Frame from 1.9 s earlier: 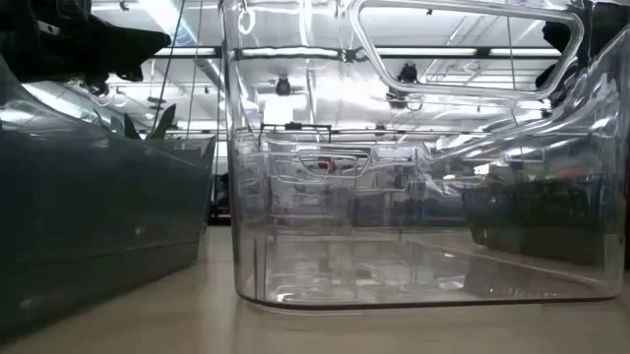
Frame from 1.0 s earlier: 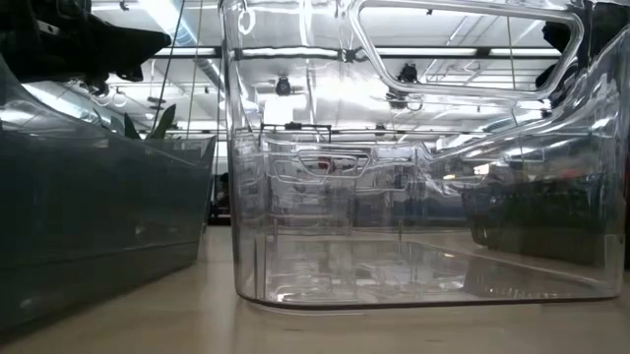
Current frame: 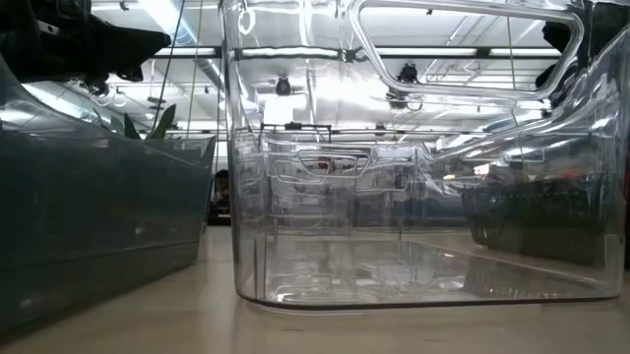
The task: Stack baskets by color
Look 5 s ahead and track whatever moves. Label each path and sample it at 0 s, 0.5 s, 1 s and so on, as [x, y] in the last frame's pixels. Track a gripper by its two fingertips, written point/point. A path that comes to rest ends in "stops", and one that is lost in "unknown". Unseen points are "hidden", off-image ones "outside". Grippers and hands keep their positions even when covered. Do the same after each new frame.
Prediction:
robot's right gripper: [545, 28]/[540, 33] [545, 28]/[541, 33] [545, 28]/[541, 33] [525, 14]/[522, 19] [492, 48]/[491, 52] [490, 100]/[491, 102] [488, 135]/[488, 140] [478, 146]/[476, 152] [469, 145]/[465, 152] [496, 177]/[483, 181] [503, 208]/[484, 207]

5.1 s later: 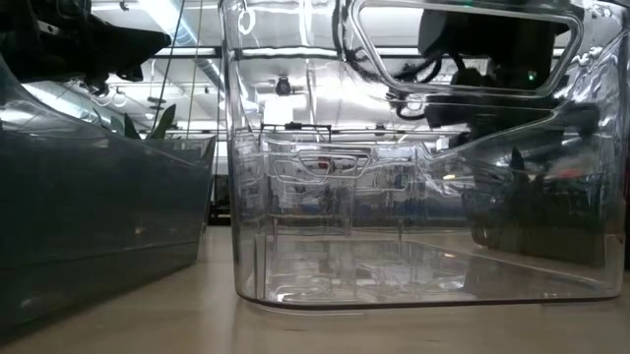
black slotted basket: [547, 217] [547, 211] [546, 187] [554, 147] [575, 119] [573, 118] [552, 156] [545, 184] [540, 202] [538, 204] [547, 212]
robot's right gripper: [506, 220]/[488, 218] [508, 231]/[502, 230] [503, 215]/[503, 215] [489, 127]/[489, 127] [531, 101]/[531, 101] [530, 124]/[530, 124] [516, 159]/[516, 159] [519, 193]/[519, 193] [493, 198]/[492, 198] [498, 196]/[496, 198] [511, 172]/[503, 181]

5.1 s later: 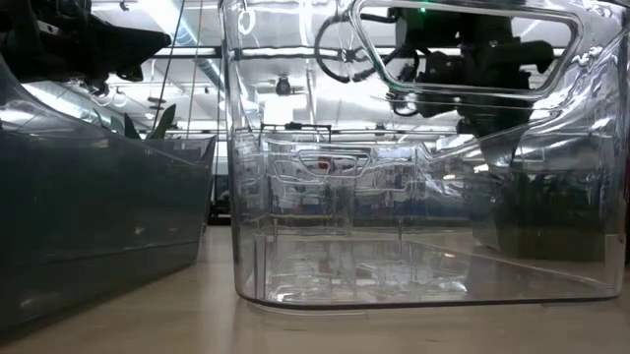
black slotted basket: hidden hidden hidden hidden hidden hidden [534, 189] [530, 155] [535, 132] [543, 137] [546, 147]
robot's right gripper: [507, 166]/[500, 174] [534, 169]/[528, 169] [518, 183]/[521, 183] [510, 202]/[513, 199] [516, 219]/[517, 216] [518, 227]/[518, 226] [531, 208]/[531, 208] [512, 155]/[512, 155] [524, 135]/[523, 135] [566, 136]/[565, 136] [565, 147]/[565, 147]

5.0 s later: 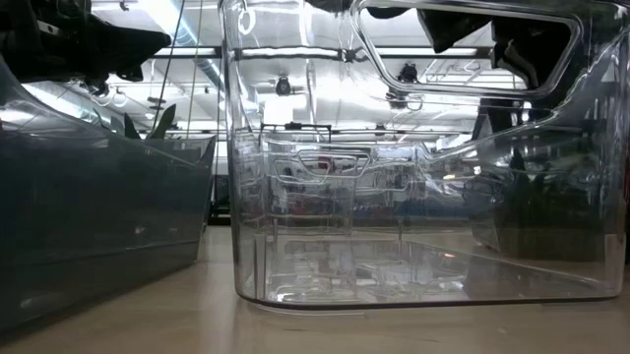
black slotted basket: [546, 147] [546, 148] [546, 148] [546, 157] [546, 174] [547, 188] [549, 201] [549, 206] stops
robot's right gripper: [565, 147]/[565, 147] [562, 147]/[561, 148] [562, 148]/[557, 148] [561, 146]/[555, 146] [578, 169]/[573, 167] [592, 182]/[582, 179] [599, 141]/[579, 139] [557, 118]/[534, 122] [461, 95]/[448, 98] [400, 110]/[394, 110] [357, 104]/[355, 106]

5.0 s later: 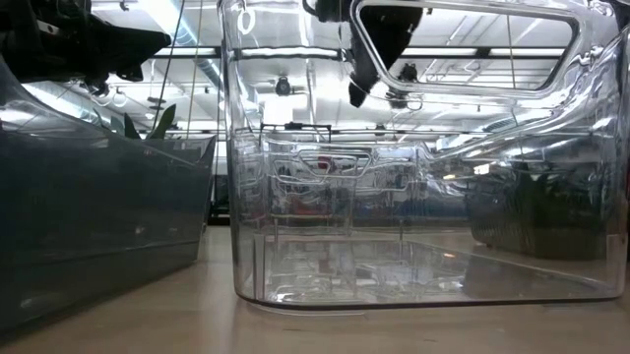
robot's right gripper: [357, 104]/[355, 106] [349, 131]/[348, 132] [348, 132]/[348, 135] [355, 130]/[355, 132] [333, 91]/[334, 99] [319, 111]/[320, 119] [327, 51]/[323, 74] [426, 32]/[414, 63] outside/[434, 16] outside/[446, 40] outside

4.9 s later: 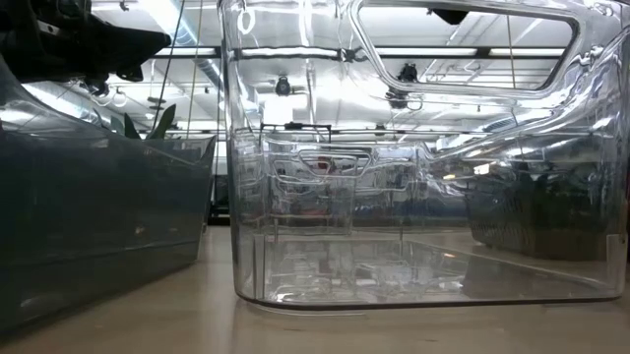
clear plastic bin: [423, 157] [423, 157] [401, 160] [372, 167] [378, 166] [384, 136] [367, 84] [328, 66] [305, 97] [306, 145] [306, 148]
robot's right gripper: outside outside/[414, 15] [443, 125]/[417, 142] [400, 147]/[387, 162] [412, 165]/[405, 171] [412, 132]/[412, 133] outside [356, 28]/[355, 29] [309, 79]/[309, 80] [310, 128]/[310, 129] [312, 128]/[312, 129]

